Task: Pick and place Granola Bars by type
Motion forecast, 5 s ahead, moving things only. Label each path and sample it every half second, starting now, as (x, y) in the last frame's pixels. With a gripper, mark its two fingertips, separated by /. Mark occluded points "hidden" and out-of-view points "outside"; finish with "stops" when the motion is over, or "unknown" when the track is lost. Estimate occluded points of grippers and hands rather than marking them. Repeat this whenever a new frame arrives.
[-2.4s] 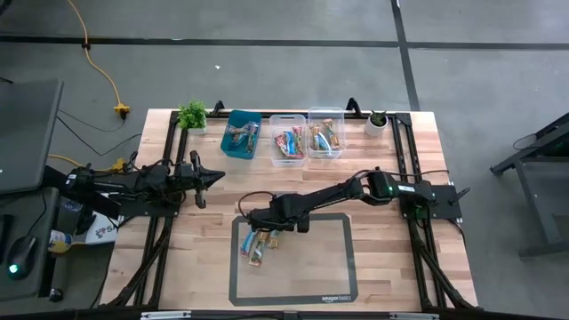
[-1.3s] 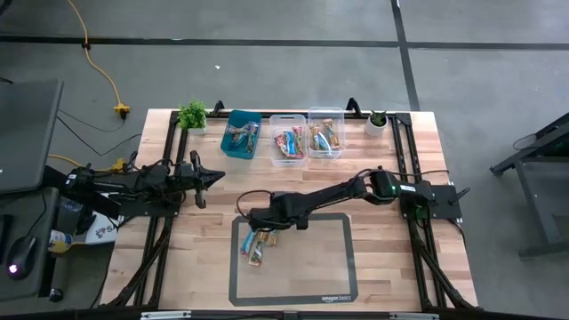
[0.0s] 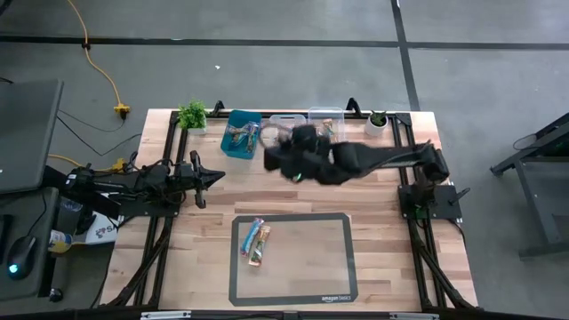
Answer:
robot's right gripper: (279, 142)/(282, 141) (307, 100)/(309, 99) (325, 108)/(328, 108) (330, 124)/(332, 124) (326, 128)/(328, 128) (322, 130)/(329, 129) (322, 119)/(330, 117) (297, 134)/(303, 133) (289, 154)/(294, 152) (265, 167)/(272, 163) (229, 196)/(238, 194)

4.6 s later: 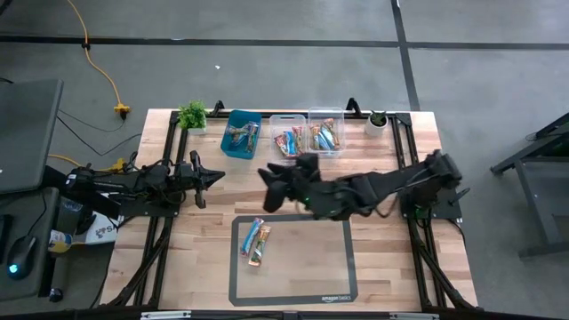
robot's right gripper: (260, 169)/(268, 165) (226, 204)/(235, 203) (246, 241)/(255, 241) (258, 239)/(267, 239) (256, 242)/(265, 242) (256, 237)/(265, 238) (255, 238)/(264, 238) (258, 238)/(263, 238) (258, 237)/(262, 237) (258, 241)/(262, 241) (255, 236)/(257, 236)

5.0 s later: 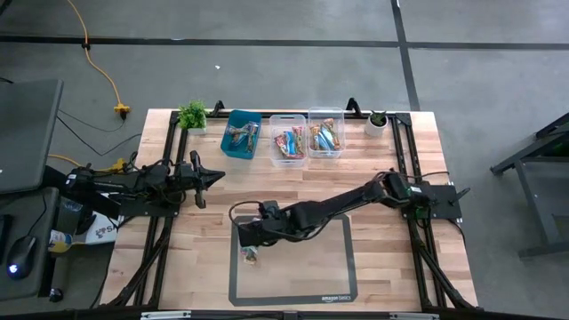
gold granola bar: (254, 243) (259, 214) hidden hidden (327, 114) (327, 127) (327, 133) (327, 133) (326, 133) (326, 133) hidden
robot's right gripper: (254, 235)/(257, 234) (252, 206)/(254, 205) (270, 162)/(272, 160) (304, 106)/(306, 105) (330, 87)/(332, 86) (328, 114)/(330, 114) (326, 126)/(328, 125) (325, 126)/(328, 125) (320, 128)/(327, 126) (299, 119)/(305, 117) (262, 135)/(268, 130)

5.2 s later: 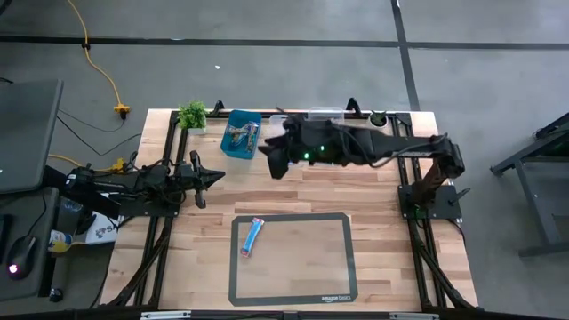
robot's left gripper: (225, 173)/(225, 173) (225, 173)/(225, 173) (224, 173)/(224, 173) (224, 173)/(224, 173) (224, 173)/(224, 173) (224, 173)/(224, 173) (225, 173)/(225, 173) (224, 173)/(224, 173) (225, 173)/(225, 173) (223, 169)/(223, 169) (199, 150)/(199, 150)
robot's right gripper: (259, 147)/(265, 141) (260, 164)/(266, 158) (282, 174)/(289, 166) (343, 167)/(348, 162) (369, 150)/(371, 145) (368, 160)/(369, 156) (365, 167)/(365, 167) (359, 173)/(359, 173) (354, 184)/(354, 184) (353, 189)/(353, 189) (353, 189)/(353, 189)

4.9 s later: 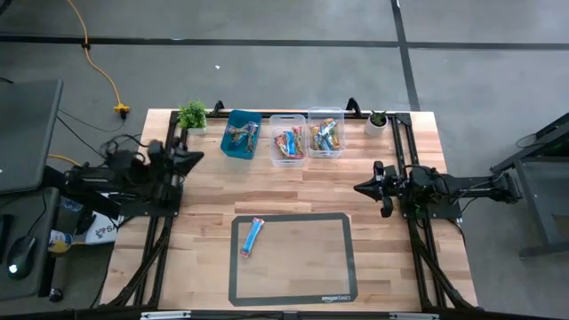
robot's left gripper: (205, 154)/(205, 154) (190, 142)/(190, 142) (208, 187)/(208, 187) (243, 200)/(243, 200) (253, 234)/(253, 234) (246, 232)/(254, 234) (244, 235)/(253, 238) (246, 235)/(255, 237) (249, 238)/(258, 241) (249, 240)/(254, 241) (254, 240)/(257, 241)

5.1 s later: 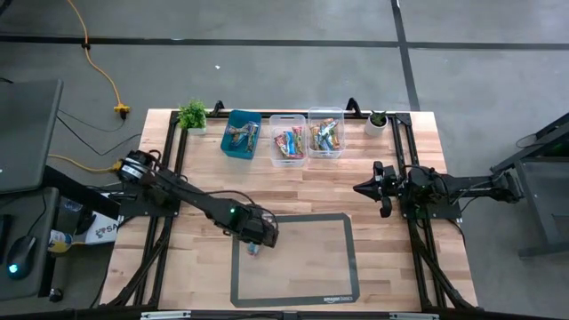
blue granola bar: (259, 237) (291, 231) (313, 214) (316, 159) (300, 114) (279, 127) (283, 130) (286, 133) (290, 136) stops
robot's left gripper: (257, 238)/(260, 239) (287, 240)/(289, 241) (318, 215)/(317, 217) (320, 157)/(319, 159) (304, 115)/(305, 114) (278, 129)/(281, 128) (275, 132)/(277, 131) (285, 129)/(288, 129) (288, 137)/(290, 137) (287, 138)/(292, 139) (292, 134)/(300, 135)

